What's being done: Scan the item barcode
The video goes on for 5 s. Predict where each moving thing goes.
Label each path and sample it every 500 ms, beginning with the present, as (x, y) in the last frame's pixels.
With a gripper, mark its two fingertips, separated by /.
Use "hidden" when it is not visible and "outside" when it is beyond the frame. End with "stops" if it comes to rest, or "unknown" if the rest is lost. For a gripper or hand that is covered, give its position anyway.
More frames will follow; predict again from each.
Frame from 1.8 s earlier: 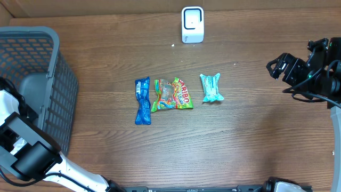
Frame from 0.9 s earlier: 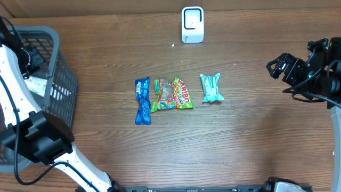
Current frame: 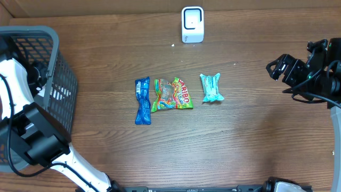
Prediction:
white tube with gold cap: (33, 89) (33, 90) (39, 64) (45, 38) (91, 28) (186, 53) (241, 85) (247, 89) (240, 90) (236, 90) (236, 90)
robot's left gripper: (40, 91)/(53, 78) (53, 101)/(59, 93) (51, 96)/(52, 95) (16, 51)/(17, 50) (104, 45)/(105, 45) (189, 68)/(189, 68) (243, 94)/(243, 94) (242, 97)/(256, 95) (216, 76)/(227, 76) (182, 64)/(184, 65) (156, 61)/(173, 61)
robot's right gripper: (267, 67)/(290, 81) (267, 68)/(290, 82) (267, 67)/(290, 82) (267, 67)/(290, 81) (267, 68)/(290, 82) (268, 68)/(292, 81) (268, 69)/(292, 82) (268, 69)/(292, 82) (270, 67)/(292, 78) (267, 67)/(267, 67) (240, 76)/(240, 76)

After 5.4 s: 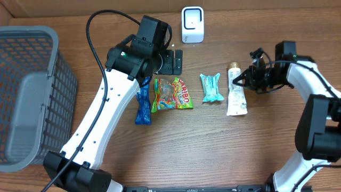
white tube with gold cap: (236, 90) (239, 91) (244, 90) (247, 90) (247, 90) (247, 90) (247, 90) (247, 90) (247, 90) (244, 89) (249, 75)
robot's left gripper: (149, 61)/(178, 62) (148, 63)/(177, 64) (148, 63)/(177, 64) (136, 55)/(166, 54) (93, 51)/(123, 41) (77, 60)/(108, 50) stops
robot's right gripper: (233, 83)/(233, 83) (226, 91)/(226, 91) (235, 90)/(235, 90) (233, 86)/(233, 86) (261, 52)/(261, 52) (269, 73)/(279, 76) (263, 78)/(275, 81) (251, 81)/(261, 82) (245, 86)/(252, 87) (244, 87)/(245, 87) (250, 81)/(250, 82)

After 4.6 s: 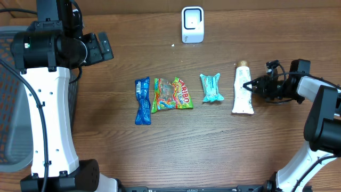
white tube with gold cap: (243, 89) (250, 72) (238, 31) hidden hidden hidden (215, 6) (212, 8) (205, 12) (205, 17) (206, 18)
robot's right gripper: (244, 87)/(245, 88) (251, 68)/(252, 68) (238, 26)/(239, 26) outside outside (208, 4)/(208, 4) (206, 2)/(206, 2) (208, 9)/(208, 9) (203, 13)/(203, 13) (204, 20)/(204, 20) (205, 20)/(205, 20)

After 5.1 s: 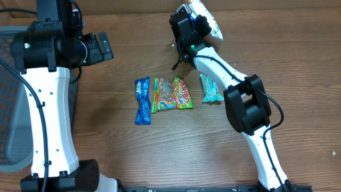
white tube with gold cap: (206, 18) (202, 20) hidden (256, 68) (260, 76) (265, 86) (285, 94) (308, 101) (318, 105) stops
robot's right gripper: (205, 20)/(205, 20) (199, 26)/(199, 26) (195, 31)/(195, 31) (253, 57)/(253, 57) (257, 80)/(259, 81) (269, 83)/(269, 84) (301, 87)/(301, 87) (314, 80)/(329, 95) (254, 48)/(270, 56) (197, 64)/(211, 62) (197, 87)/(208, 83)

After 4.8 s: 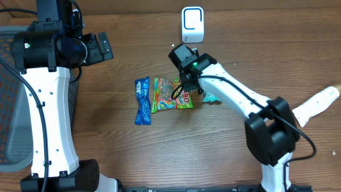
small teal packet: (212, 88) (212, 88) (212, 88) (210, 87) (211, 73) (212, 78) (213, 85) (214, 86) (215, 86) (220, 89) (220, 89)
robot's right gripper: (192, 81)/(204, 78) (203, 90)/(213, 86) (209, 91)/(217, 88) (214, 90)/(215, 90) (206, 63)/(207, 63) (211, 82)/(213, 83) (226, 79)/(237, 83) (219, 76)/(219, 76) (215, 84)/(215, 84) (212, 72)/(223, 73) (224, 74)/(237, 77)

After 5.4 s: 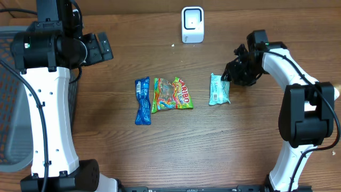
small teal packet: (220, 89) (217, 89) (212, 78) (223, 47) (217, 40) (211, 14) hidden hidden hidden (199, 3) (198, 3)
robot's right gripper: (222, 80)/(233, 83) (220, 85)/(221, 86) (215, 75)/(215, 75) (229, 44)/(229, 44) (221, 36)/(221, 36) (212, 19)/(213, 19) outside outside outside outside outside

